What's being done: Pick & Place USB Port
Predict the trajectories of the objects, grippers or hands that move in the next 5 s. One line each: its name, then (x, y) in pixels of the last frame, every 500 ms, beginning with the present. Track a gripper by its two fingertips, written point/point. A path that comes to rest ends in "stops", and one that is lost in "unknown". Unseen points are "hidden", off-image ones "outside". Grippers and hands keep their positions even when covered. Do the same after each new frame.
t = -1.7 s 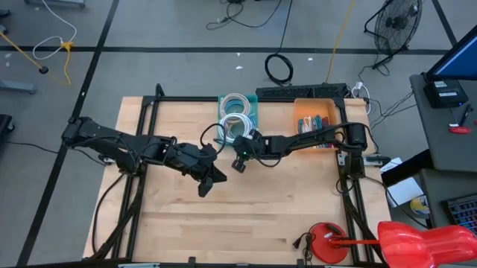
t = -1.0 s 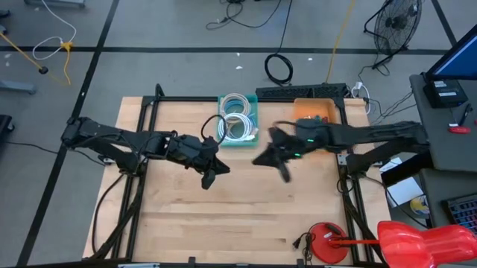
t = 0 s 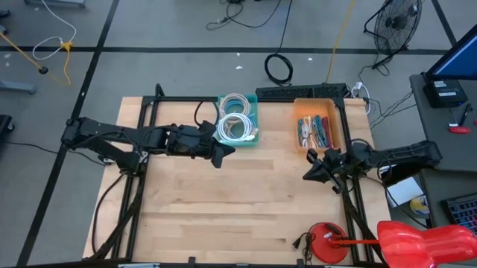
robot's left gripper: (235, 149)/(236, 150) (234, 151)/(236, 152) (233, 159)/(234, 160) (229, 159)/(230, 161) (217, 156)/(217, 156) (191, 154)/(191, 154) (183, 157)/(183, 157) (185, 157)/(185, 157) (186, 152)/(186, 152) stops

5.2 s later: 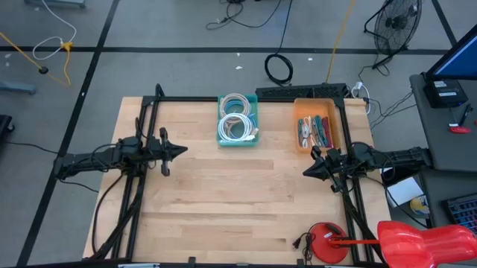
robot's right gripper: (303, 175)/(303, 175) (303, 175)/(303, 175) (303, 175)/(303, 175) (302, 172)/(302, 172) (300, 168)/(300, 168) (299, 164)/(299, 164) stops

